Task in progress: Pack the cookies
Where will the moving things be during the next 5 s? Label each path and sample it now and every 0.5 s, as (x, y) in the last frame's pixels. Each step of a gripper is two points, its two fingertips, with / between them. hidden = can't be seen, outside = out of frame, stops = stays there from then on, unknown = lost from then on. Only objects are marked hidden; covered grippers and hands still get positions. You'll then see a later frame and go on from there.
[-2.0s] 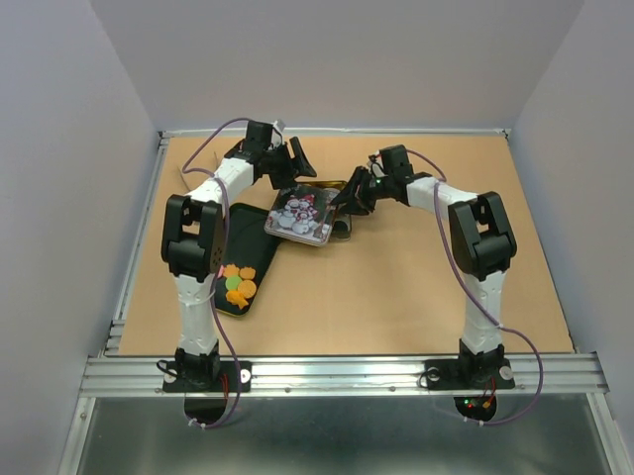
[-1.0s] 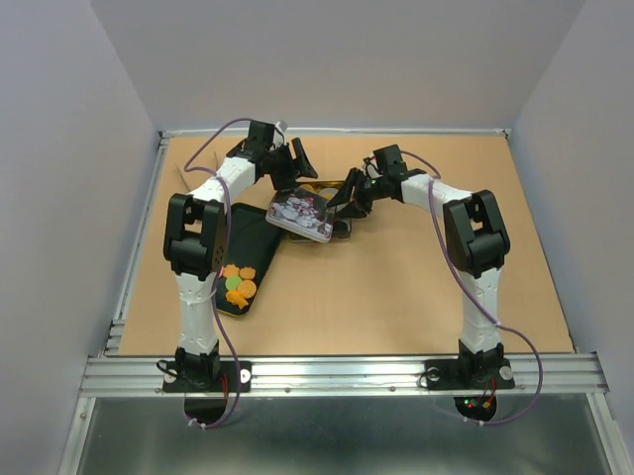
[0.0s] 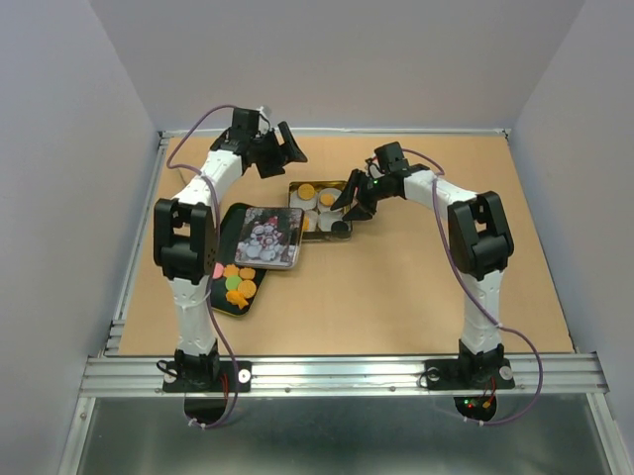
snowman tin lid: (269, 237) (249, 239) (249, 239) (247, 238) (245, 236) (245, 236) (245, 236) (246, 236) (247, 237) (245, 234) (250, 220)
robot's left gripper: (286, 171)/(306, 160) (227, 207)/(250, 191) (216, 235)/(239, 219) (211, 244)/(234, 230) (214, 240)/(236, 226) (214, 240)/(236, 227) (214, 240)/(236, 227) (216, 241)/(237, 228) (215, 244)/(237, 231) (214, 237)/(236, 223) (214, 237)/(236, 223)
robot's right gripper: (332, 210)/(343, 219) (319, 203)/(331, 212) (276, 236)/(291, 243) (277, 241)/(293, 251) (264, 236)/(279, 246) (261, 240)/(276, 249) (260, 241)/(277, 249) (261, 245)/(273, 251) (266, 246)/(273, 250) (263, 238)/(269, 242) (258, 223)/(260, 225)

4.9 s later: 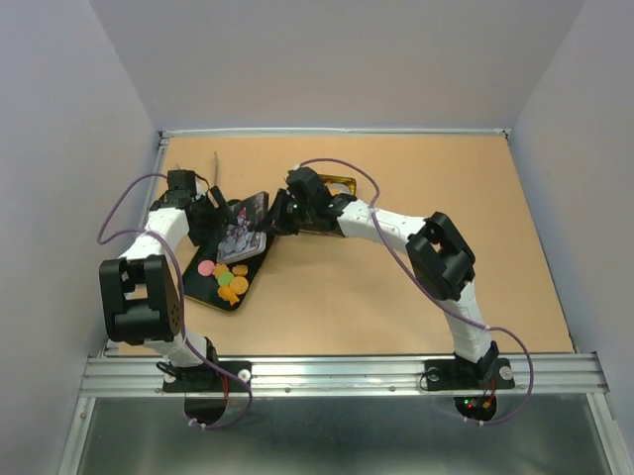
snowman tin lid: (244, 229) (266, 195) (304, 167) (308, 189) (319, 195) (325, 201) (335, 201) (340, 204) (342, 208) (344, 211) (348, 214)
square gold cookie tin: (323, 205) (323, 205) (323, 205) (323, 205) (326, 208) (329, 211) (336, 211) (342, 214) (348, 219) (351, 221) (354, 222)
robot's left gripper: (215, 238)/(237, 223) (213, 231)/(235, 216) (215, 205)/(236, 190) (237, 193)/(257, 179) (270, 196)/(290, 184) (278, 195)/(299, 184) (278, 194)/(301, 184) (300, 187)/(325, 182) (288, 203)/(301, 201) (299, 220)/(310, 218) (306, 217)/(317, 216)
robot's right gripper: (259, 229)/(261, 229) (267, 205)/(270, 206) (319, 171)/(322, 173) (325, 193)/(327, 196) (339, 198)/(341, 201) (343, 206)/(345, 209) (355, 201)/(356, 204) (359, 211)/(360, 214) (363, 216)/(364, 219) (363, 217)/(365, 220) (361, 218)/(372, 234)

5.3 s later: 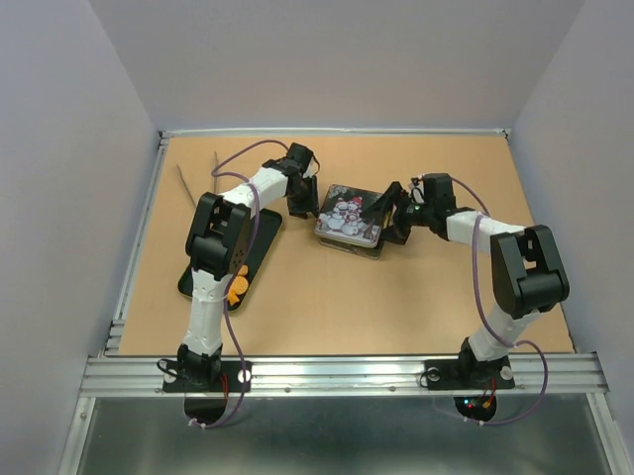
robot's left gripper: (308, 218)/(318, 216) (308, 218)/(318, 217) (309, 217)/(319, 215) (311, 214)/(320, 213) (312, 209)/(322, 207) stops
robot's right gripper: (362, 216)/(376, 235) (372, 217)/(393, 235) (408, 230)/(410, 231) (399, 237)/(399, 237) (391, 239)/(391, 239) (388, 237)/(388, 237) (386, 235)/(386, 235) (402, 229)/(402, 229) (396, 185)/(396, 185) (387, 213)/(387, 213) (388, 214)/(388, 214)

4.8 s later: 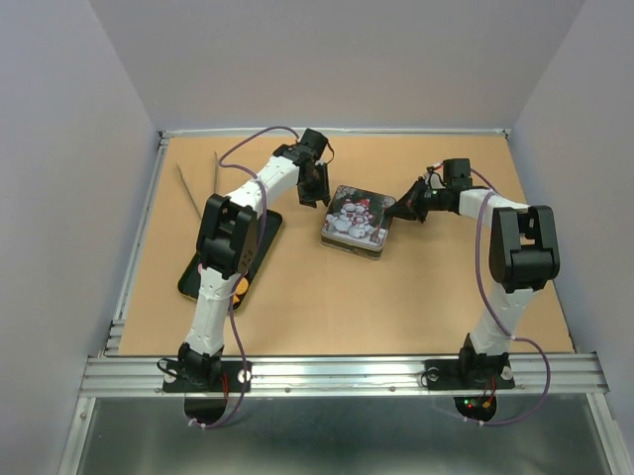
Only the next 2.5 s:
robot's left gripper: (317, 207)/(327, 205) (310, 205)/(321, 204) (276, 175)/(290, 172) (232, 171)/(265, 161) (182, 206)/(216, 191) (172, 242)/(202, 224)
robot's right gripper: (388, 215)/(388, 215) (391, 210)/(391, 210) (402, 183)/(402, 183) (410, 178)/(426, 190) (413, 196)/(434, 208) (417, 186)/(438, 197)

